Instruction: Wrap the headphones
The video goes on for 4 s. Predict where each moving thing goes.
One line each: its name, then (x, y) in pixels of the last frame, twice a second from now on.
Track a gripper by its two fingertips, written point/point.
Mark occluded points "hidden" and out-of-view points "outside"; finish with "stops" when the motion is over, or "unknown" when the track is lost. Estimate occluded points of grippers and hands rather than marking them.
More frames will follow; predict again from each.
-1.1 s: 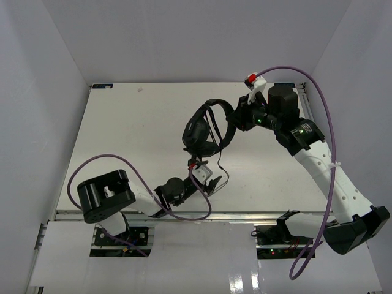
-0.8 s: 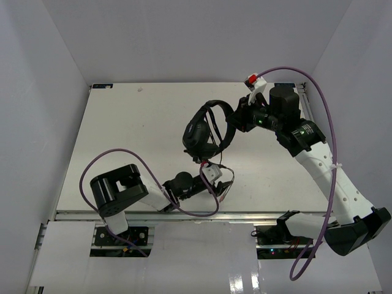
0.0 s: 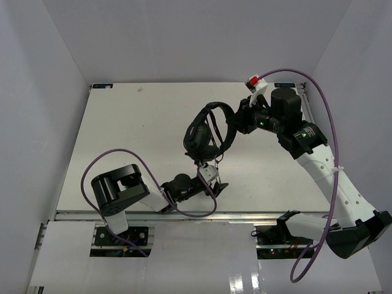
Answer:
black headphones with cable: (208, 132) (208, 133) (209, 133) (211, 136) (218, 175) (211, 173) (196, 153) (191, 148) (191, 147)
robot's left gripper: (219, 169)/(229, 183) (219, 168)/(228, 183) (231, 177)/(236, 187) (226, 184)/(226, 184) (196, 167)/(196, 167) (184, 156)/(184, 156) (173, 138)/(173, 138) (159, 140)/(170, 140) (141, 138)/(158, 147)
robot's right gripper: (226, 120)/(228, 119) (226, 120)/(228, 120) (226, 121)/(227, 120) (228, 121)/(229, 120) (226, 146)/(226, 144) (224, 149)/(224, 148) (205, 134)/(206, 133) (205, 141)/(216, 128) (246, 135)/(266, 124)

